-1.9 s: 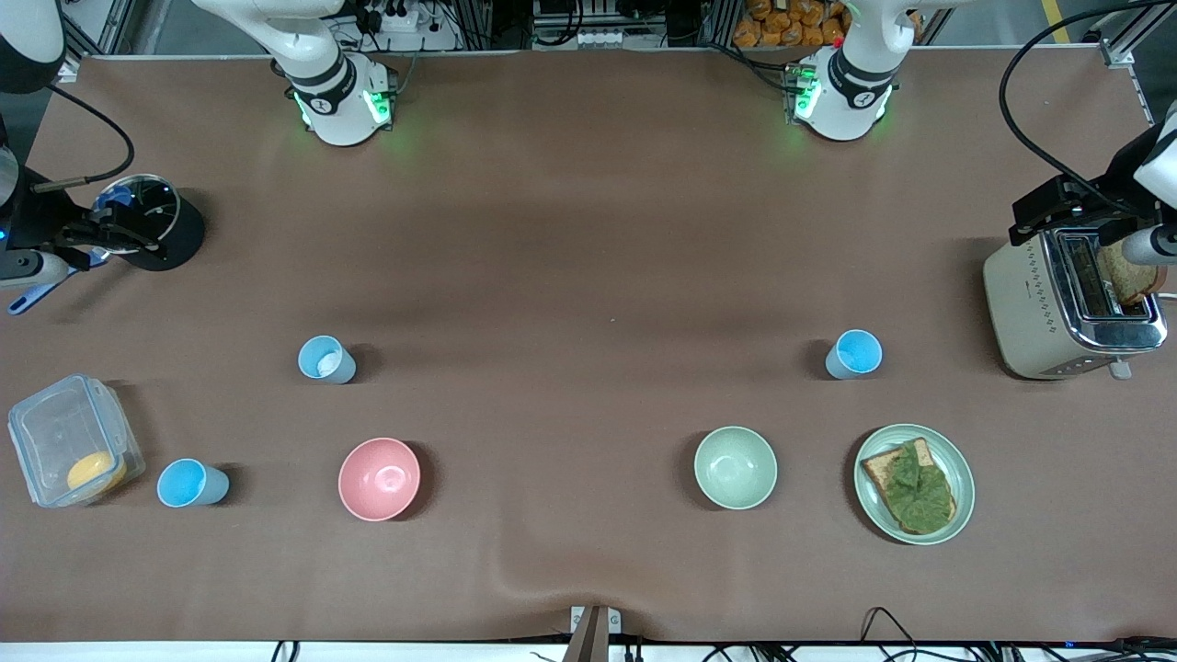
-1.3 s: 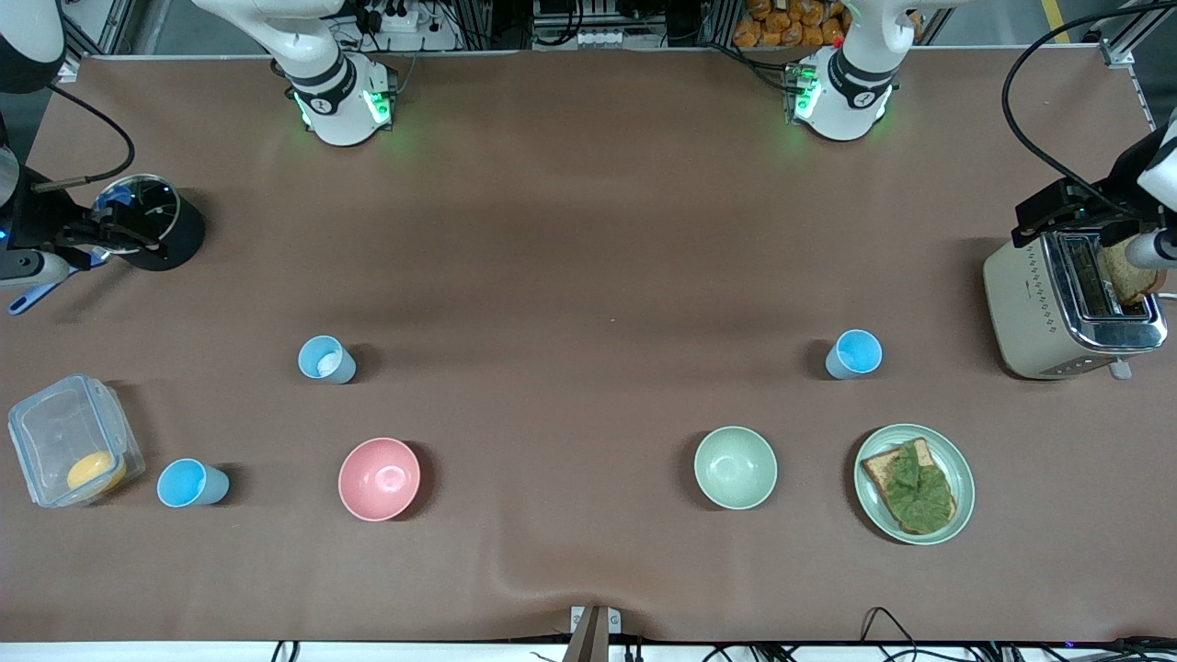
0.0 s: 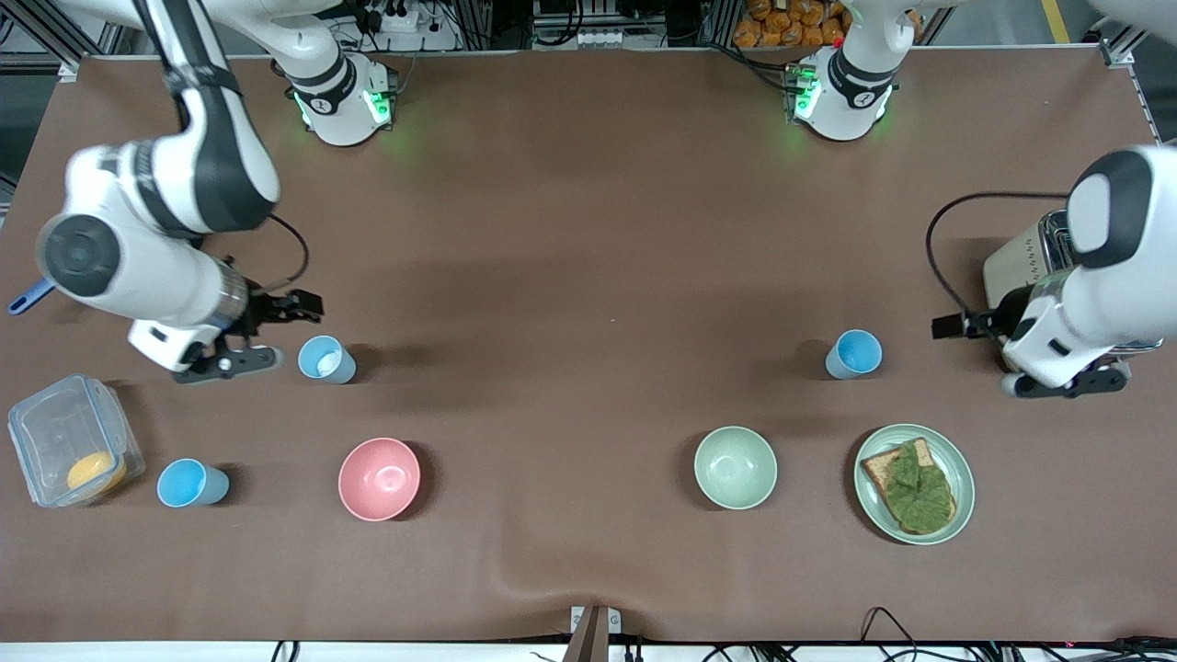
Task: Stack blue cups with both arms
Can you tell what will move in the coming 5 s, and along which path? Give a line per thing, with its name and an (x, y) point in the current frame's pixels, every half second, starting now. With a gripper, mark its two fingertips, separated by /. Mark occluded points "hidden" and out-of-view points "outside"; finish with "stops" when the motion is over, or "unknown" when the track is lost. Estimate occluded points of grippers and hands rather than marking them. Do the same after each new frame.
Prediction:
light blue cup: (326, 359) (326, 359) (326, 359) hidden hidden hidden hidden hidden (574, 314) stops
robot's left gripper: (937, 332)/(997, 327) (903, 367)/(958, 362) (865, 375)/(920, 374) (881, 381)/(937, 377) (877, 381)/(930, 376) (864, 369)/(914, 364) (851, 357)/(900, 352) (857, 355)/(880, 352) (867, 358)/(869, 357) (867, 359)/(869, 359) (864, 367)/(866, 366)
robot's right gripper: (255, 327)/(312, 316) (303, 349)/(354, 338) (331, 352)/(370, 344) (346, 353)/(348, 352) (360, 344)/(361, 344) (500, 305)/(502, 305) (571, 306)/(573, 306) (589, 307)/(590, 307) (578, 311)/(588, 312) (563, 312)/(609, 316) (487, 325)/(544, 330)

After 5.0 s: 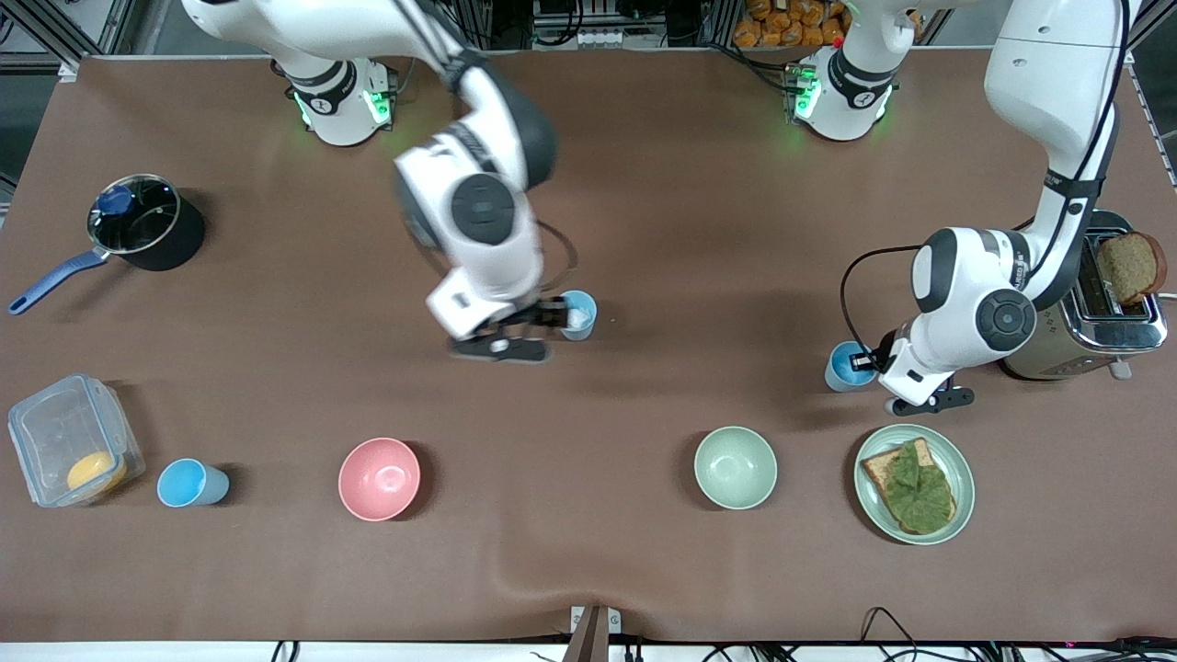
blue cup: (850, 366) (845, 380) (791, 372) (704, 333) (639, 308) (599, 297) (568, 292) (572, 303) stops
robot's left gripper: (864, 367)/(866, 366) (865, 382)/(867, 381) (814, 382)/(816, 381) (707, 329)/(709, 328) (627, 285)/(629, 285) (596, 272)/(599, 271) (586, 282)/(588, 282) (579, 297)/(596, 293) (632, 346)/(683, 327) (783, 381)/(842, 364) (894, 361)/(960, 352)
robot's right gripper: (487, 325)/(544, 330) (300, 346)/(361, 333) (188, 320)/(254, 311) (118, 262)/(189, 257) stops

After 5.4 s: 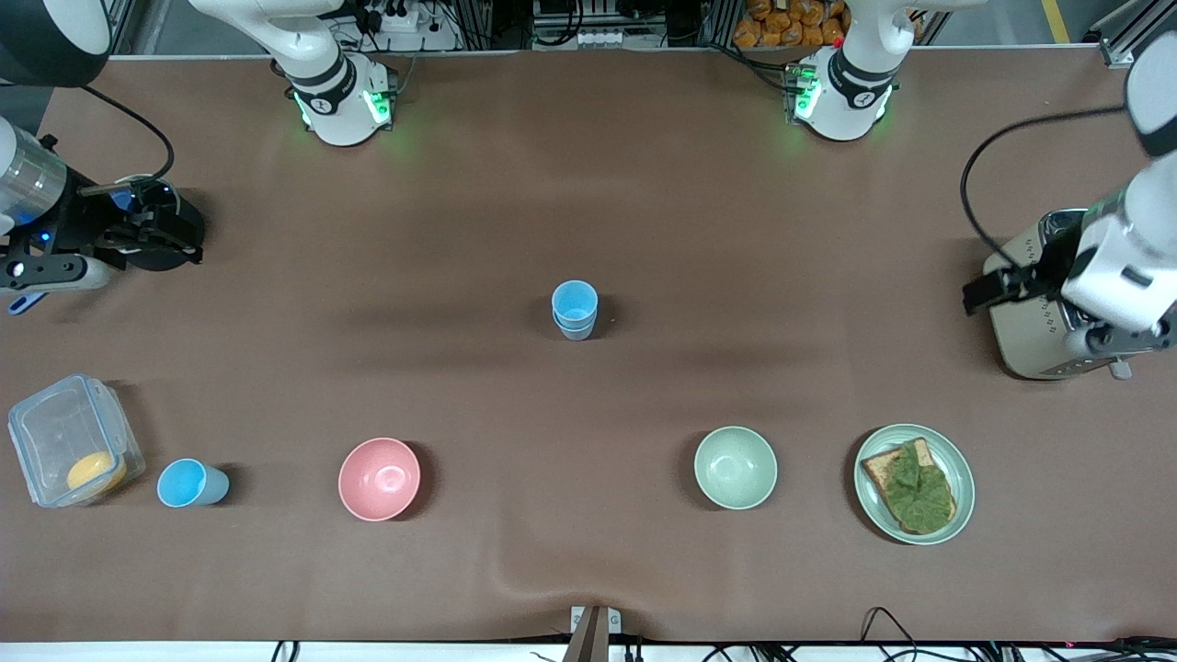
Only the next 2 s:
robot's left gripper: (968, 312)/(1040, 299) (983, 250)/(1056, 237) (992, 235)/(1065, 221) (991, 233)/(1064, 219) (1003, 233)/(1077, 221)

